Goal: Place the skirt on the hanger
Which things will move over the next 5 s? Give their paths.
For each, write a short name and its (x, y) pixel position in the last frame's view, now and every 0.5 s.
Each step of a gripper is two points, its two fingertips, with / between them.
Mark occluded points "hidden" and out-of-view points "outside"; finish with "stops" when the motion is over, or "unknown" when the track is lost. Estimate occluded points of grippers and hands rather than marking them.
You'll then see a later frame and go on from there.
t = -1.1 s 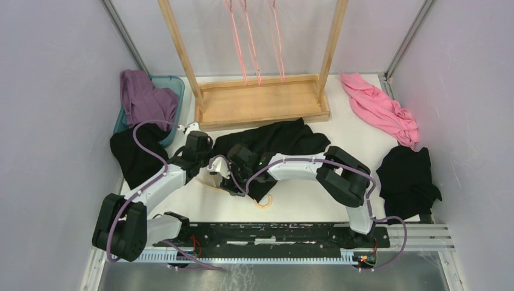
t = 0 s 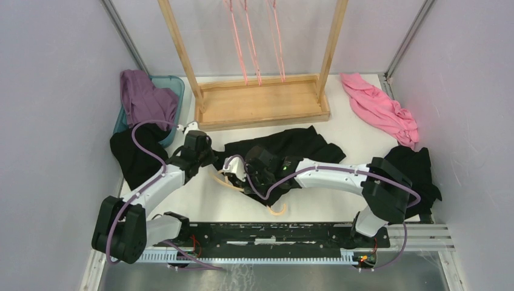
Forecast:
black pleated skirt: (277, 161) (275, 161) (273, 160) (270, 160) (268, 160) (266, 160) (264, 159) (262, 159) (259, 159) (257, 159) (255, 158)
left gripper: (218, 162)/(222, 157) (220, 160)/(223, 155) (222, 158)/(225, 153) (223, 156)/(227, 151) (225, 154)/(228, 149) (226, 152)/(230, 147) (228, 151)/(232, 145) (229, 149)/(233, 143) (231, 147)/(235, 141) (232, 145)/(237, 140) (234, 143)/(238, 138)
right gripper: (232, 182)/(239, 188) (235, 181)/(242, 188) (237, 180)/(244, 187) (240, 179)/(247, 187) (242, 178)/(249, 186) (245, 178)/(251, 186) (248, 177)/(254, 186) (250, 176)/(256, 185) (253, 175)/(259, 185) (255, 174)/(261, 184) (258, 173)/(263, 184)

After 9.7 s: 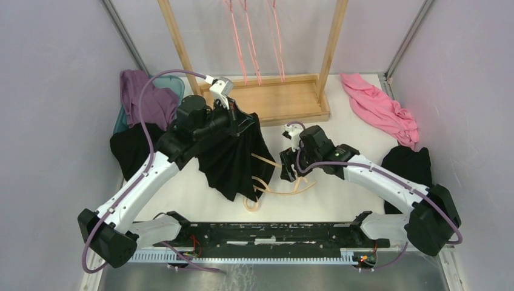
black pleated skirt: (234, 156) (233, 155) (232, 154) (231, 154) (230, 153) (229, 152) (228, 151) (229, 157) (231, 167) (232, 169) (235, 172)
peach plastic hanger: (263, 181) (271, 182) (279, 183) (287, 184) (295, 185) (303, 186) (311, 188) stops
left gripper: (248, 126)/(254, 120) (244, 125)/(250, 119) (240, 124)/(246, 117) (236, 123)/(242, 116) (232, 122)/(238, 115) (228, 121)/(234, 114) (224, 120)/(231, 112) (227, 127)/(234, 120) (236, 140)/(242, 135) (240, 143)/(247, 137) (243, 149)/(249, 143)
right gripper: (282, 166)/(286, 180) (289, 163)/(292, 177) (295, 161)/(298, 174) (302, 158)/(304, 171) (309, 156)/(310, 169) (316, 154)/(316, 166) (322, 151)/(323, 163) (302, 152)/(305, 163) (261, 156)/(267, 166) (249, 149)/(256, 159) (259, 146)/(263, 153)

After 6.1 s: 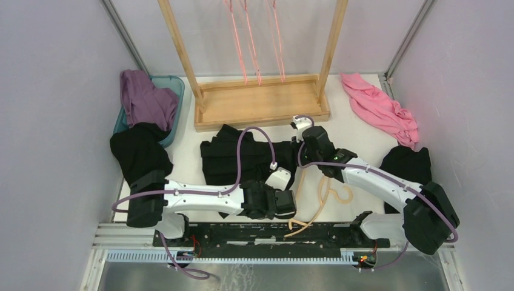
black pleated skirt: (247, 167) (247, 167) (247, 166) (258, 163) (259, 142) (262, 135) (262, 88) (259, 105) (259, 129) (260, 137) (260, 137)
pink wire hanger: (238, 40) (238, 40) (238, 40) (238, 40) (238, 40) (238, 40) (238, 31) (236, 36) (232, 40) (226, 40) (226, 39)
left gripper: (292, 215)/(296, 210) (296, 217)/(299, 211) (288, 214)/(291, 208) (264, 180)/(268, 174) (224, 125)/(228, 119) (213, 101)/(216, 96) (208, 65)/(211, 60) (210, 117)/(213, 113) (213, 160)/(217, 156) (214, 171)/(218, 166) (217, 171)/(221, 163)
right gripper: (293, 141)/(295, 147) (295, 141)/(296, 146) (296, 141)/(297, 146) (298, 136)/(300, 142) (315, 121)/(317, 127) (326, 106)/(327, 112) (321, 60)/(322, 66) (312, 114)/(314, 119) (306, 156)/(308, 166) (304, 158)/(306, 175) (311, 164)/(314, 177)

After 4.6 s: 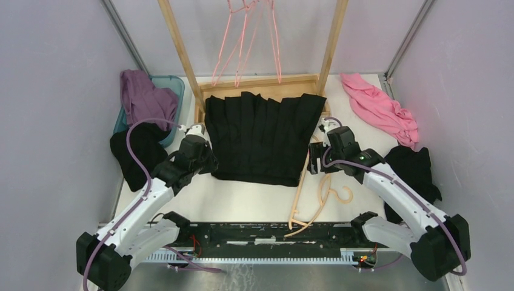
peach plastic hanger: (315, 188) (313, 188) (312, 187) (313, 189) (315, 191) (308, 192) (298, 192) (288, 197) (277, 202) (266, 209) (251, 227)
pink wire hanger: (275, 39) (273, 38) (270, 37) (267, 36) (263, 34) (261, 34) (260, 35) (263, 35) (266, 36) (268, 37) (262, 36)
left gripper: (214, 171)/(218, 165) (217, 171)/(222, 163) (220, 170)/(226, 160) (225, 171)/(231, 162) (229, 172)/(236, 164) (246, 182)/(255, 173) (265, 193)/(278, 185) (262, 203)/(271, 196) (259, 213)/(265, 208) (254, 224)/(257, 220) (238, 237)/(242, 234)
right gripper: (310, 157)/(312, 174) (311, 166)/(314, 179) (312, 176)/(316, 184) (315, 180)/(319, 187) (318, 184)/(322, 189) (311, 185)/(315, 190) (300, 186)/(305, 191) (298, 180)/(304, 188) (297, 174)/(303, 186) (294, 168)/(300, 184) (269, 166)/(282, 183)

